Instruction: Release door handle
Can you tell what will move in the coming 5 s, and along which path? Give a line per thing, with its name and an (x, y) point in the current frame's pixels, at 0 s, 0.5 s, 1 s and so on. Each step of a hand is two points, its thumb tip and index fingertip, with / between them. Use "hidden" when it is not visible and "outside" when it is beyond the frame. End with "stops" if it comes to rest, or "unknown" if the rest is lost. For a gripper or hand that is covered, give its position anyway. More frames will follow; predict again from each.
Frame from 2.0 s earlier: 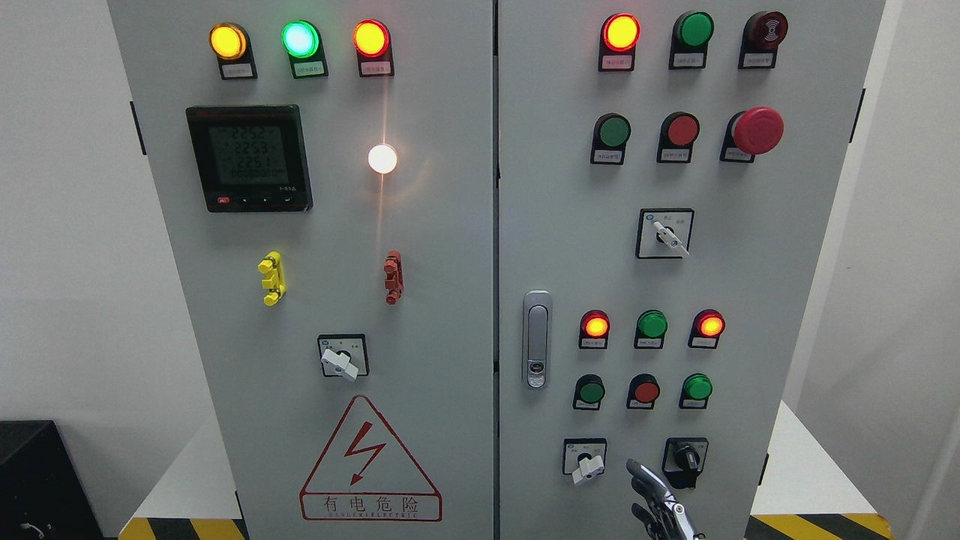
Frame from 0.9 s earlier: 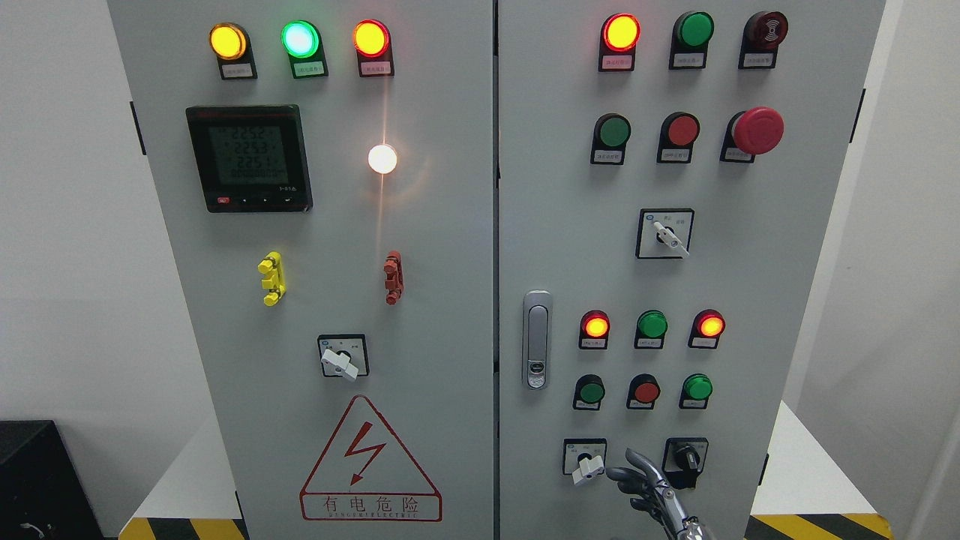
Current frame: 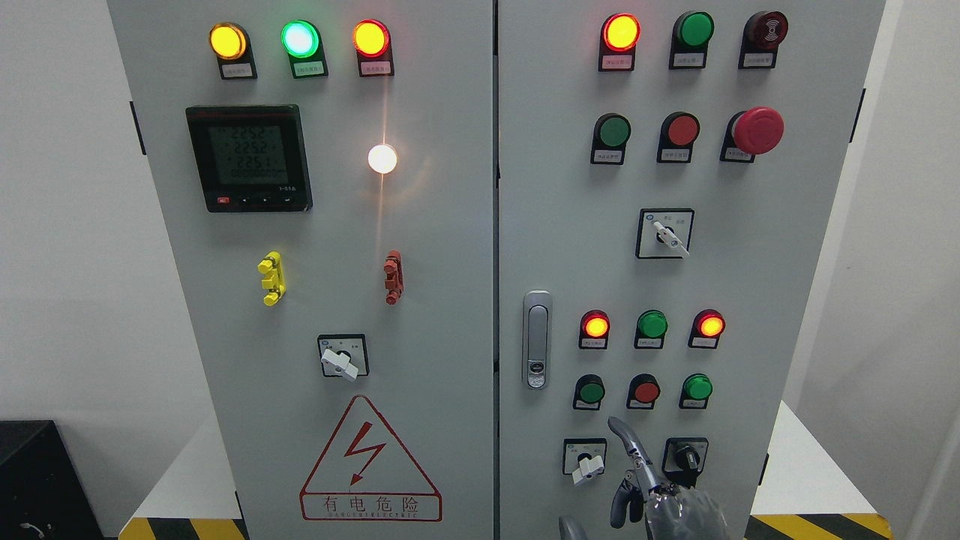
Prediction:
right robot hand: (566, 519)/(610, 420) (543, 498)/(587, 399) (530, 485)/(570, 392) (516, 474)/(549, 383) (509, 465)/(539, 375) stops

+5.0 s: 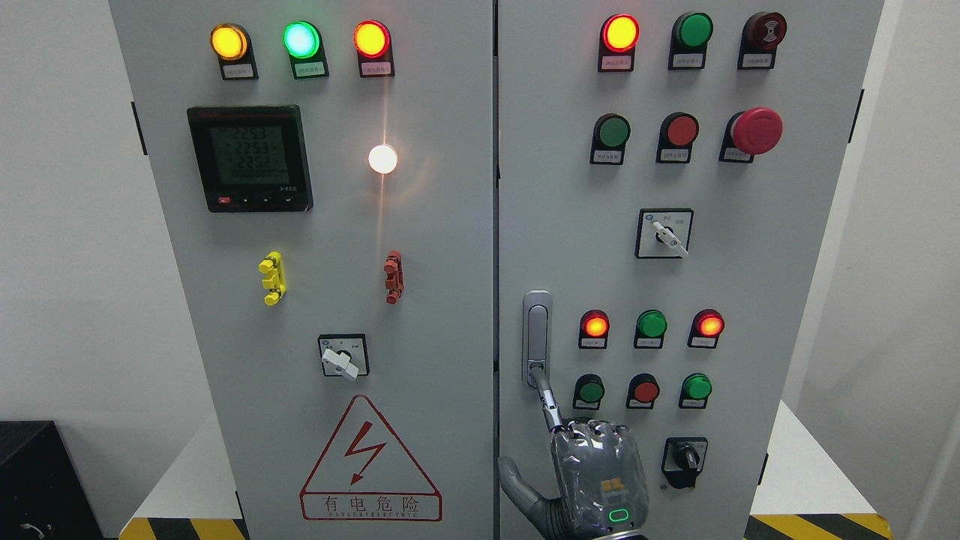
right robot hand: (504, 459)/(534, 369) (503, 462)/(535, 371) (504, 466)/(535, 374) (505, 469)/(535, 376) (506, 467)/(535, 376) (506, 464)/(536, 376) (510, 465)/(540, 400) (516, 469)/(550, 439) (518, 474)/(566, 475) (518, 446)/(571, 455) (514, 417)/(568, 427)

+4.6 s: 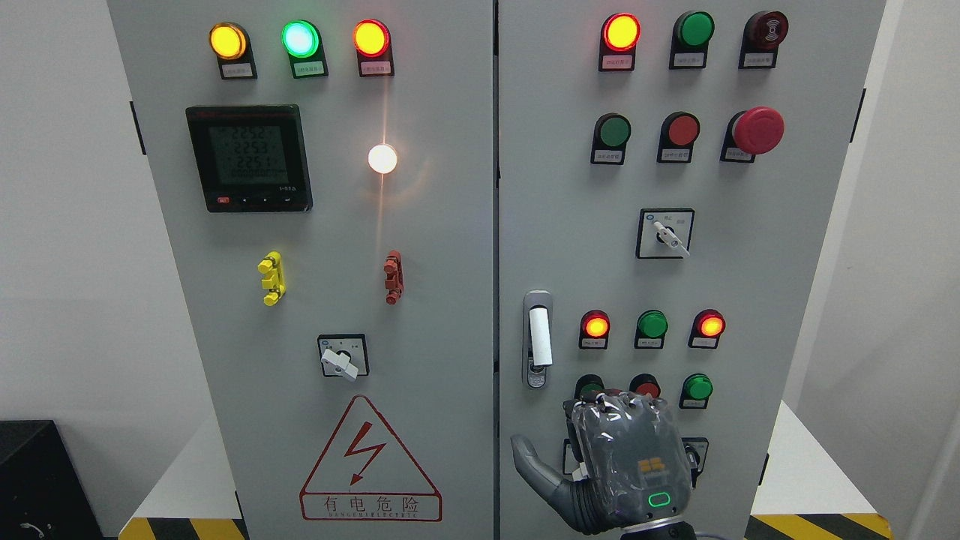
right robot hand: (518, 438)/(571, 447) (513, 411)/(567, 421) (508, 385)/(563, 395) (509, 375)/(563, 387) (511, 370)/(564, 383) (514, 365)/(566, 380) (520, 361)/(569, 378) (524, 360)/(571, 378) stops

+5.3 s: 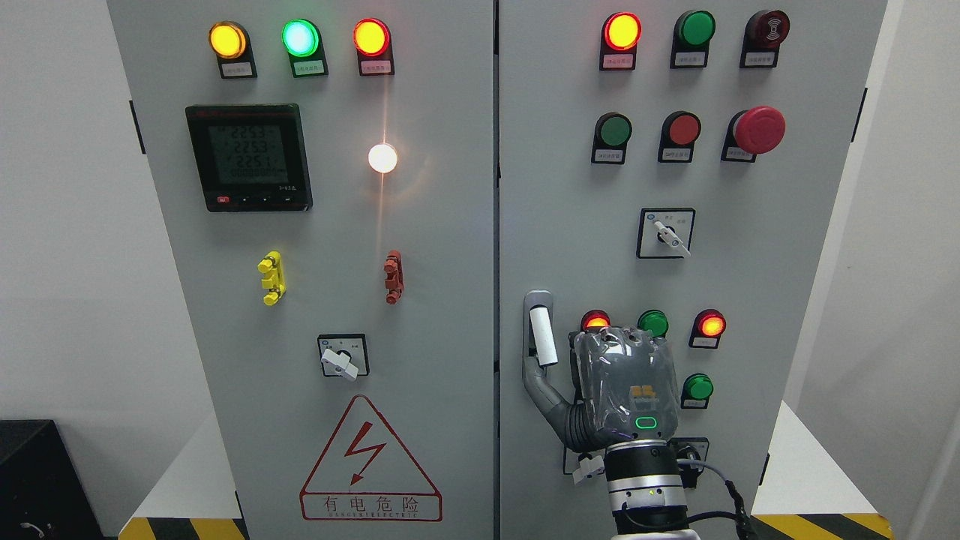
right robot hand: (530, 359)/(578, 380) (532, 359)/(580, 380) (535, 357)/(583, 380) (538, 357)/(586, 380) (543, 357)/(591, 378) (547, 357)/(594, 378) (552, 356)/(598, 377) (557, 352)/(602, 375) (562, 350)/(605, 374) stops

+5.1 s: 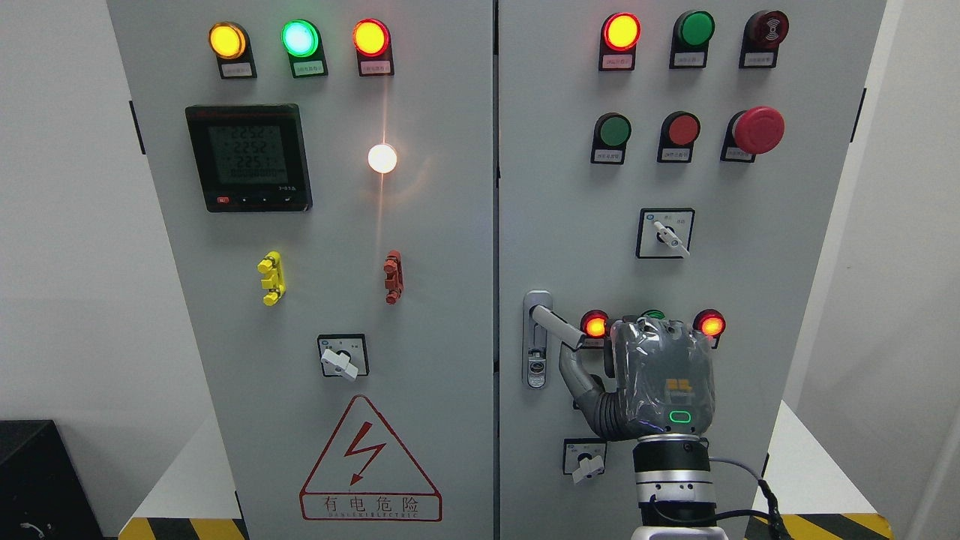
right robot hand: (567, 345)/(610, 369) (569, 344)/(611, 368) (570, 342)/(614, 366) (571, 339)/(614, 364) (571, 336)/(614, 362) (572, 335)/(614, 361) (573, 339)/(615, 365) (574, 349)/(615, 377) (576, 376)/(613, 393) (586, 417)/(617, 395) (609, 438)/(638, 365)

